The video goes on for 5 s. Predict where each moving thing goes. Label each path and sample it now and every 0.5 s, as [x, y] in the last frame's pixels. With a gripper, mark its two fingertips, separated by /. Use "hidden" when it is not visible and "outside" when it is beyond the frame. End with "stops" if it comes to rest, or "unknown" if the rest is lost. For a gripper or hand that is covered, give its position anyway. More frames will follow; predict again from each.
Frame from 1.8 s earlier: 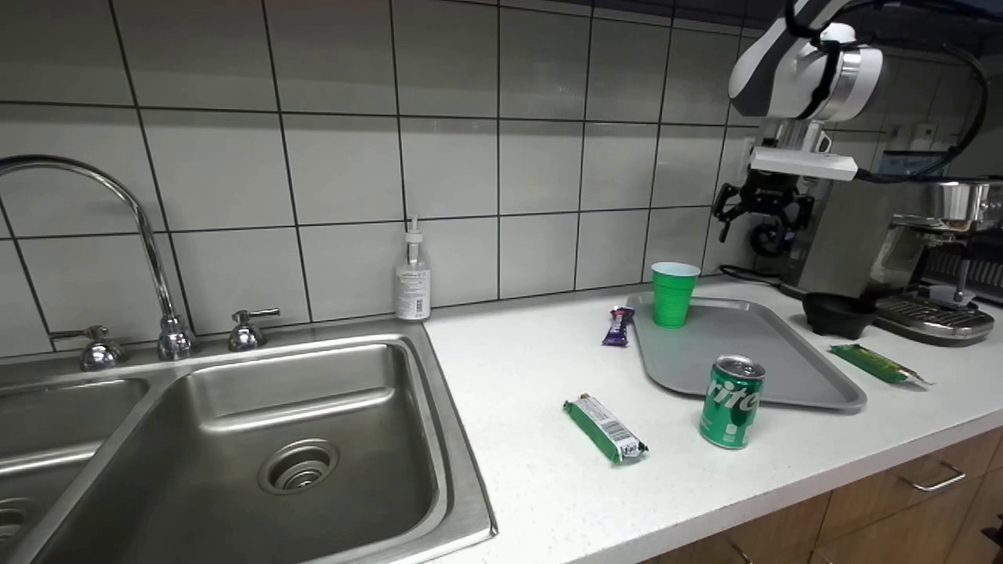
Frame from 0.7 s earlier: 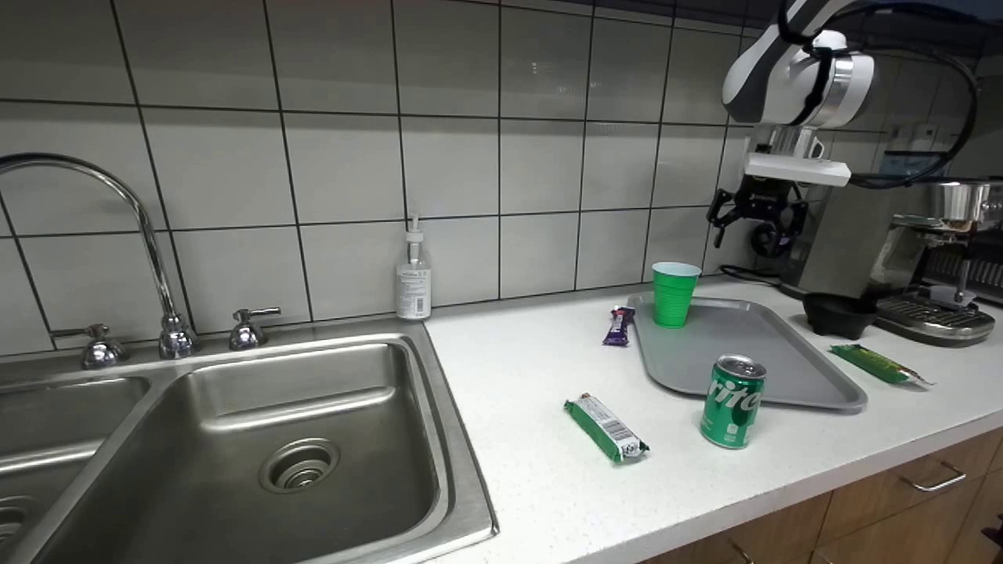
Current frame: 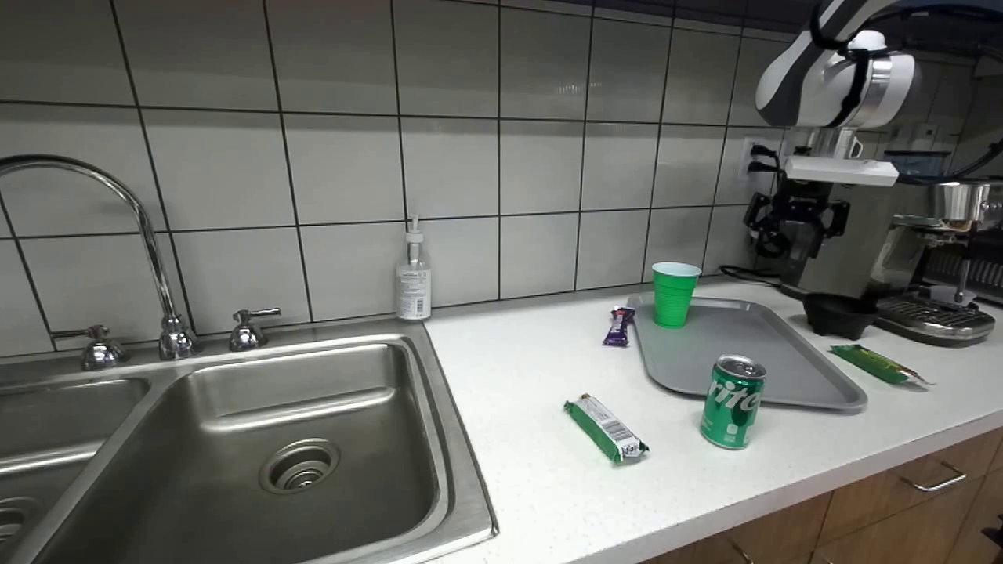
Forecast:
green snack bar: [879, 365] [879, 365] [879, 365] [879, 365] [879, 365] [879, 365] [879, 365] [880, 365] [886, 365] [868, 337] [844, 321]
gripper: [810, 256]/[758, 252] [841, 261]/[789, 258] [866, 284]/[813, 282] [891, 303]/[836, 302] [900, 326]/[845, 326] [905, 346]/[850, 346] [911, 352]/[857, 354] [909, 360]/[865, 362] [897, 363]/[875, 364] [878, 336]/[857, 336] [858, 317]/[837, 316]

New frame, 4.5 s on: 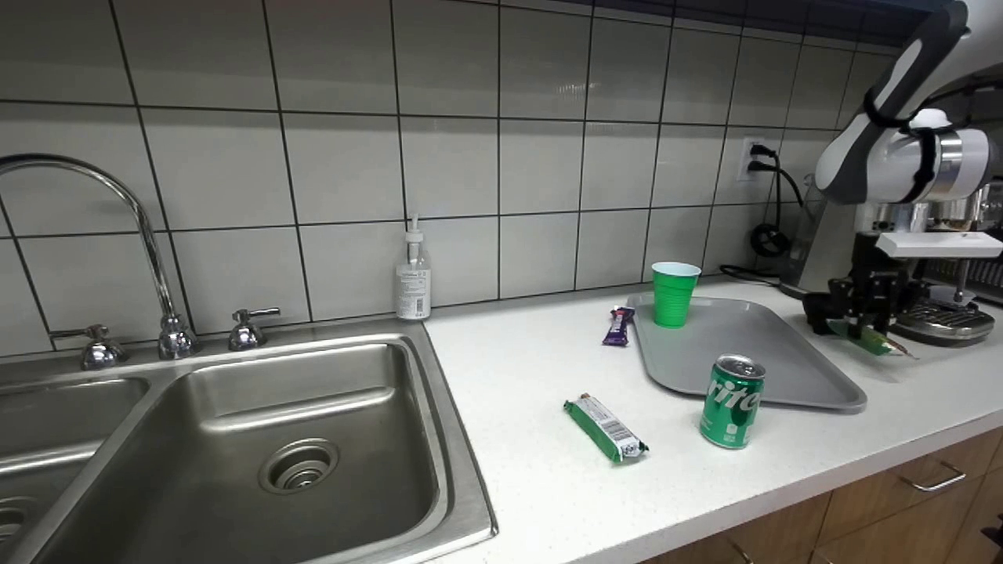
green snack bar: [870, 338] [845, 322] [817, 312] [791, 313] [771, 323] stops
gripper: [879, 338]/[858, 339] [860, 317]/[839, 317] [826, 308]/[807, 308] [799, 313]/[781, 312] [780, 320]/[763, 320] [780, 313]/[752, 313] [787, 293]/[747, 293] [794, 273]/[755, 272] [806, 255]/[768, 254] [822, 249]/[786, 247] [829, 249]/[793, 247]

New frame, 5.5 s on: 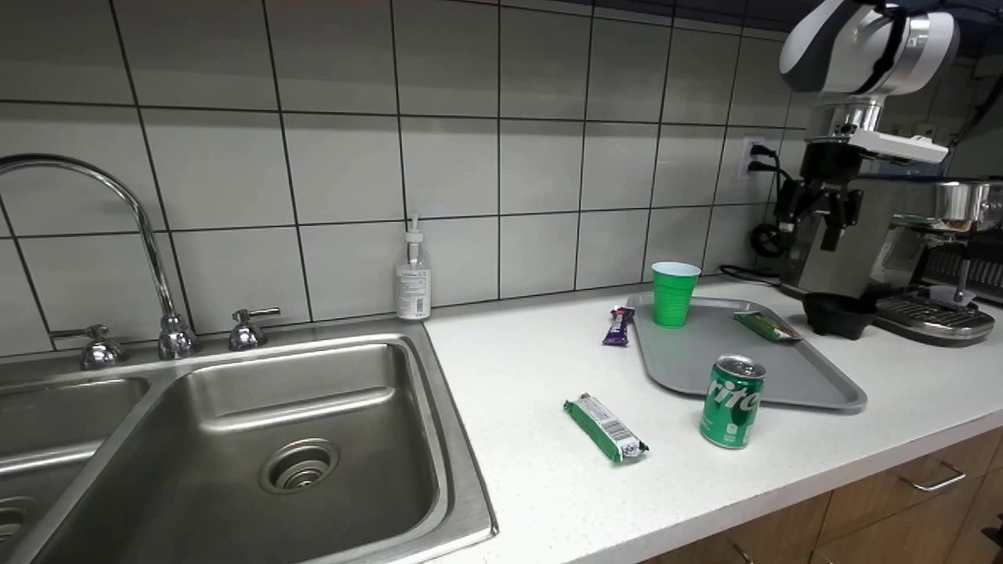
gripper: [827, 251]/[791, 249] [802, 267]/[772, 265] [781, 280]/[757, 279] [773, 293]/[757, 294] [769, 310]/[761, 313] [762, 327]/[760, 335] [753, 343]/[753, 357] [752, 358]/[752, 375] [745, 368]/[742, 388] [740, 372]/[735, 393] [737, 380]/[733, 395]

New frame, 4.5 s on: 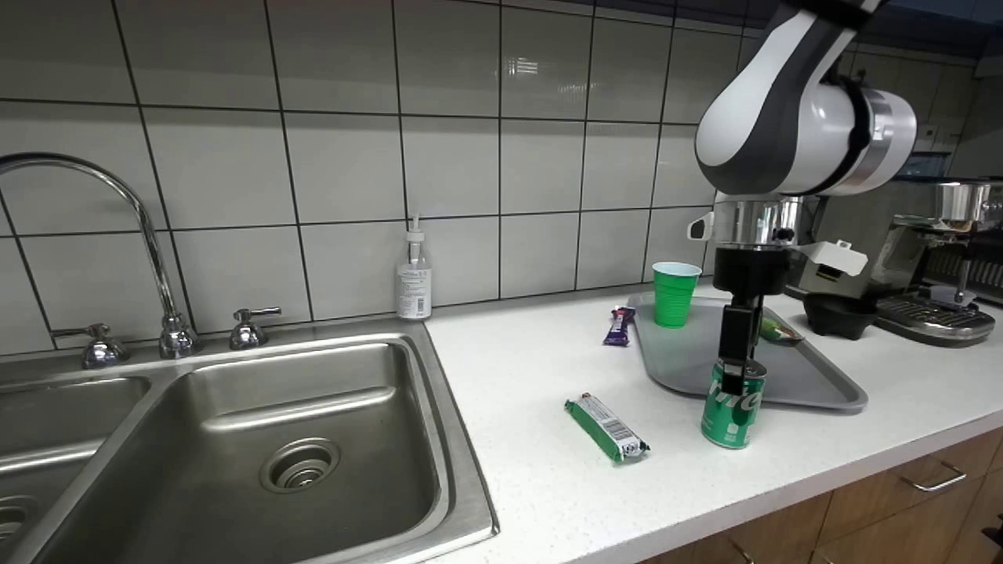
gripper: [740, 372]/[735, 393] [737, 380]/[732, 395] [734, 375]/[729, 389] [725, 341]/[720, 352] [728, 332]/[721, 345] [748, 308]/[740, 319] [768, 285]/[756, 295] [768, 286]/[755, 295] [756, 290]/[746, 304] [731, 305]/[718, 322] [723, 313]/[703, 332]

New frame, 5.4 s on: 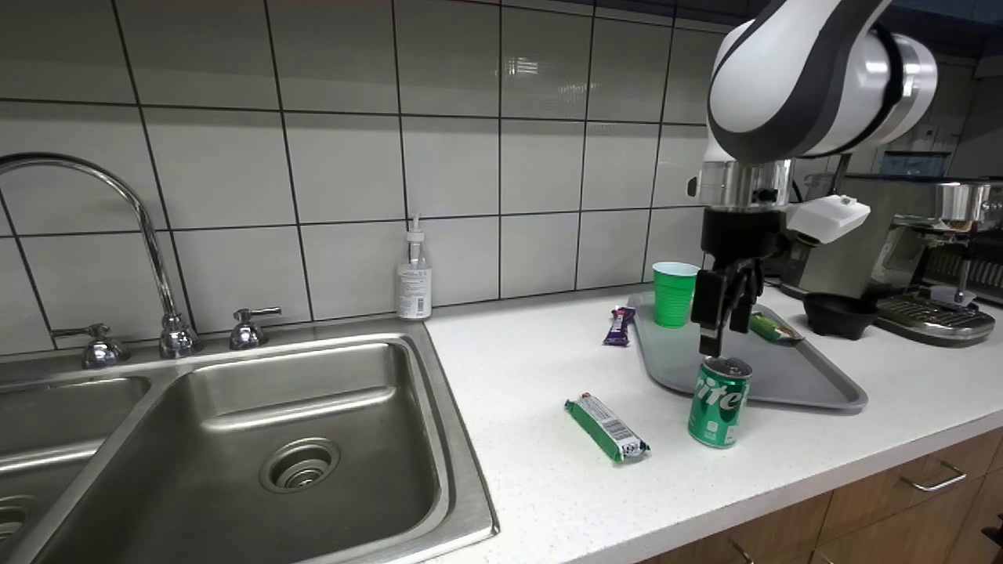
green Sprite can: [718, 401] [718, 401] [718, 401] [718, 401] [718, 400] [718, 399] [711, 395] [702, 376] [704, 349] [724, 326] [756, 316]
gripper: [735, 331]/[713, 354] [741, 344]/[716, 370] [735, 356]/[709, 384] [735, 372]/[709, 402] [734, 381]/[709, 411] [727, 390]/[709, 411] [721, 388]/[704, 408] [709, 366]/[689, 385] [707, 342]/[685, 358] [731, 319]/[708, 332] [767, 310]/[743, 322]

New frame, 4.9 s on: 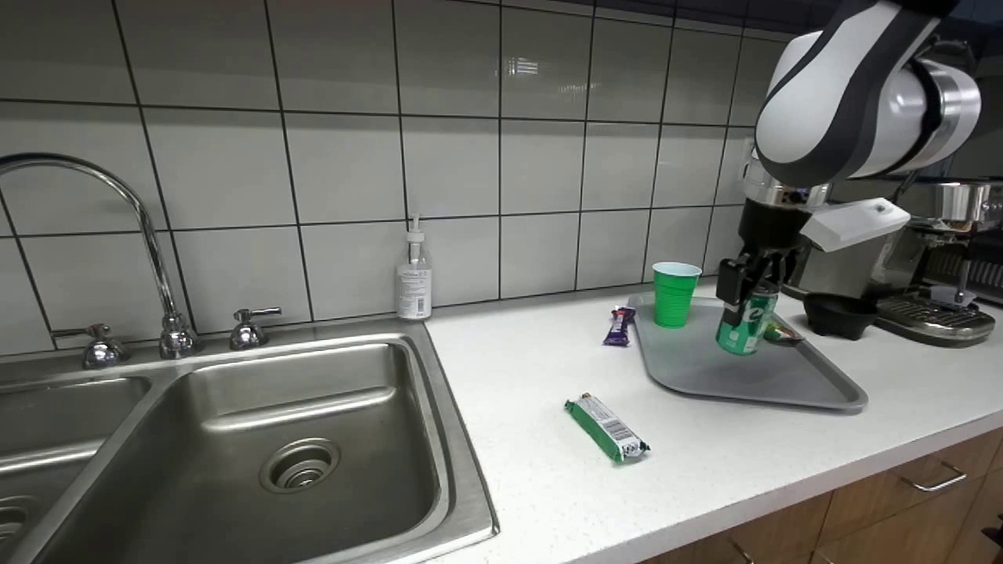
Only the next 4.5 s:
green Sprite can: [748, 315] [780, 318] [791, 331] [799, 343] stops
gripper: [757, 311]/[732, 323] [792, 312]/[766, 324] [806, 330]/[780, 341] [811, 339]/[785, 350] [811, 327]/[774, 342] [805, 296]/[768, 311] [774, 283]/[741, 299] [730, 286]/[700, 303] [695, 298]/[667, 317] [669, 310]/[642, 330]

